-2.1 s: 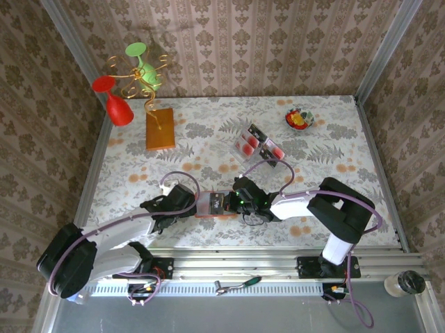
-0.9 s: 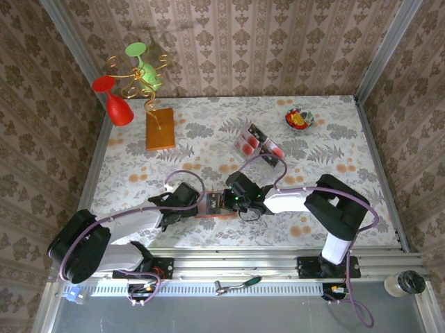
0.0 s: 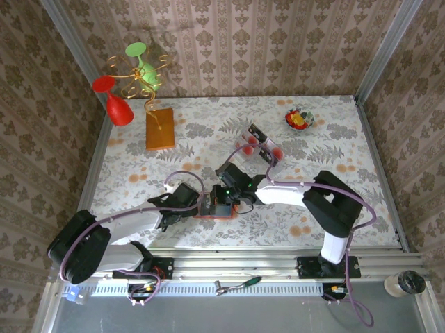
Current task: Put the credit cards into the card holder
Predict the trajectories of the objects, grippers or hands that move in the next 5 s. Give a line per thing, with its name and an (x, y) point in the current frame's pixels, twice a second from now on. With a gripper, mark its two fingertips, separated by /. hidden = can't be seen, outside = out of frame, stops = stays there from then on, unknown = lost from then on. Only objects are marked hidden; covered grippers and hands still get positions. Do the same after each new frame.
orange card holder: (213, 205) (213, 205) (213, 205) (216, 205) (221, 205) stops
black credit card: (207, 205) (207, 205) (207, 205) (209, 204) (213, 204) (217, 203) (219, 203) (219, 203) (217, 203) stops
robot's left gripper: (168, 206)/(190, 203) (168, 206)/(190, 203) (168, 205)/(190, 203) (168, 205)/(191, 203) (169, 204)/(192, 203) (184, 196)/(206, 196) (185, 198)/(206, 198) (185, 198)/(206, 198) (185, 198)/(205, 198) stops
robot's right gripper: (212, 199)/(212, 199) (212, 204)/(212, 204) (210, 203)/(211, 203) (230, 200)/(243, 199) (246, 199)/(247, 198) (251, 199)/(254, 199) (242, 192)/(243, 192) (229, 202)/(230, 202) (226, 202)/(227, 202) (223, 203)/(223, 203) (222, 203)/(222, 203)

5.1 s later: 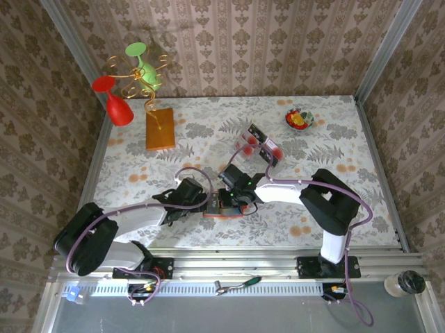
robot's left gripper: (181, 199)/(201, 199) (181, 198)/(201, 198) (181, 198)/(200, 198) (181, 198)/(200, 198) (181, 198)/(200, 198) (181, 198)/(200, 198) (181, 198)/(201, 198) (179, 199)/(200, 197) (181, 195)/(204, 194) (185, 192)/(208, 192) (193, 191)/(215, 190)
robot's right gripper: (222, 203)/(222, 203) (219, 203)/(219, 203) (227, 202)/(228, 202) (224, 198)/(225, 198) (220, 200)/(221, 200) (220, 201)/(220, 201) (219, 201)/(219, 201) (223, 192)/(231, 191) (241, 198)/(251, 197) (245, 198)/(245, 198) (245, 198)/(246, 198)

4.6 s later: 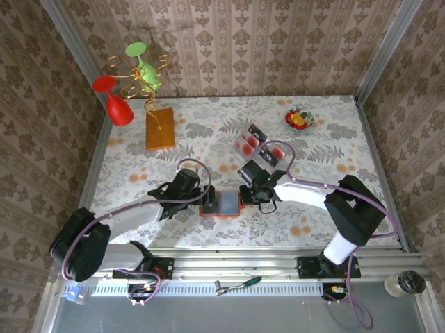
robot's left gripper: (187, 191)/(210, 191) (195, 191)/(217, 190) (199, 190)/(220, 189) (202, 189)/(222, 187) (208, 183)/(226, 180) (192, 190)/(212, 185) (191, 196)/(211, 192) (193, 194)/(214, 190) (203, 186)/(222, 183) (217, 188)/(235, 185) (219, 191)/(237, 187)
robot's right gripper: (246, 198)/(246, 198) (245, 198)/(245, 198) (245, 198)/(245, 198) (244, 198)/(244, 198) (243, 199)/(243, 199) (242, 199)/(242, 199) (242, 199)/(242, 199) (239, 198)/(240, 198) (239, 198)/(239, 199) (238, 197)/(239, 197) (246, 184)/(253, 185)

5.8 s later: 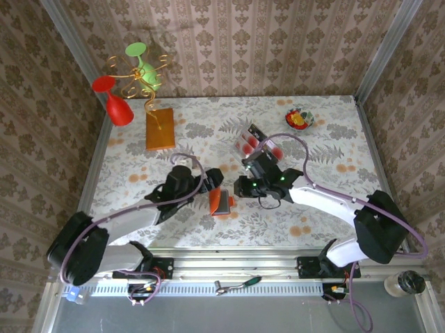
robot's left gripper: (203, 179)/(221, 173) (179, 182)/(197, 173) (185, 199)/(207, 197) (191, 197)/(213, 198) (192, 198)/(212, 199) (192, 198)/(212, 200) stops
robot's right gripper: (235, 189)/(238, 190) (212, 192)/(213, 192) (226, 203)/(226, 203) (225, 203)/(226, 202) (231, 196)/(231, 196) (230, 193)/(230, 193) (225, 199)/(225, 199) (228, 192)/(230, 192) (232, 197)/(239, 197) (228, 197)/(234, 197) (232, 196)/(233, 196)

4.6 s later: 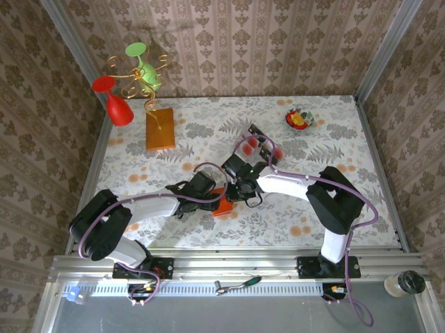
robot's left gripper: (195, 196)/(214, 200) (195, 196)/(214, 200) (196, 195)/(215, 199) (196, 195)/(215, 199) (196, 195)/(215, 199) (196, 195)/(215, 199) (196, 195)/(215, 199) (196, 195)/(215, 199) (195, 194)/(215, 198) (188, 183)/(211, 185) (152, 161)/(177, 156)
robot's right gripper: (230, 197)/(234, 197) (232, 196)/(233, 196) (232, 195)/(232, 195) (230, 196)/(230, 196) (228, 197)/(229, 197) (228, 197)/(228, 197) (227, 199)/(228, 198) (227, 199)/(227, 199) (228, 202)/(228, 202) (226, 201)/(235, 200) (256, 177)/(279, 180)

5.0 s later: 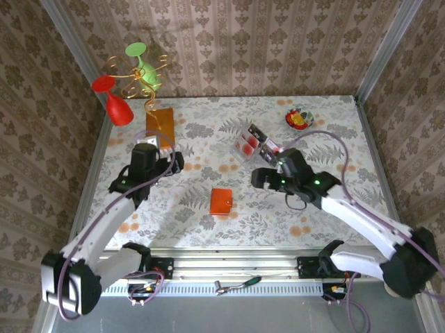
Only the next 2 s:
robot's left gripper: (153, 161)/(178, 156) (125, 156)/(152, 153) (129, 164)/(154, 163) (135, 157)/(159, 158) (135, 156)/(159, 157)
robot's right gripper: (255, 177)/(278, 180) (310, 149)/(337, 158) (305, 157)/(331, 161) (303, 155)/(328, 158) (301, 153)/(325, 155)

